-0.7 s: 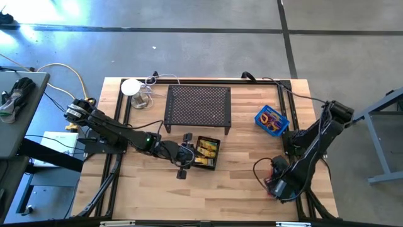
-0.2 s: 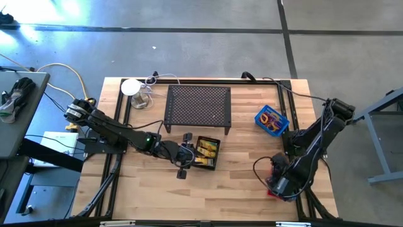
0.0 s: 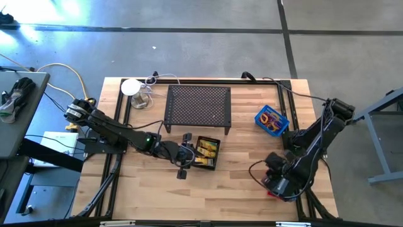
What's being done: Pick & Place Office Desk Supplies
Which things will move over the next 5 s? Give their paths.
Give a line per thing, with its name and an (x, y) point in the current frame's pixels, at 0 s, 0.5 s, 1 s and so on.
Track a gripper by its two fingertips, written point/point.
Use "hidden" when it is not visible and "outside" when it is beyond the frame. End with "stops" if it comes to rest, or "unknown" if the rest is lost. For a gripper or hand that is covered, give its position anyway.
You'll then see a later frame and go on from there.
robot's left gripper: (204, 156)/(203, 162) (204, 156)/(203, 163) (174, 145)/(173, 152) (163, 121)/(164, 127) (164, 123)/(165, 130) (164, 124)/(165, 131) (170, 130)/(170, 137) (157, 122)/(158, 128) (155, 132)/(154, 139) (156, 148)/(154, 154) (161, 126)/(162, 130)
robot's right gripper: (269, 170)/(273, 165) (242, 155)/(245, 150) (237, 145)/(237, 144) (245, 140)/(246, 140) (239, 137)/(239, 137) (249, 136)/(249, 136) stops

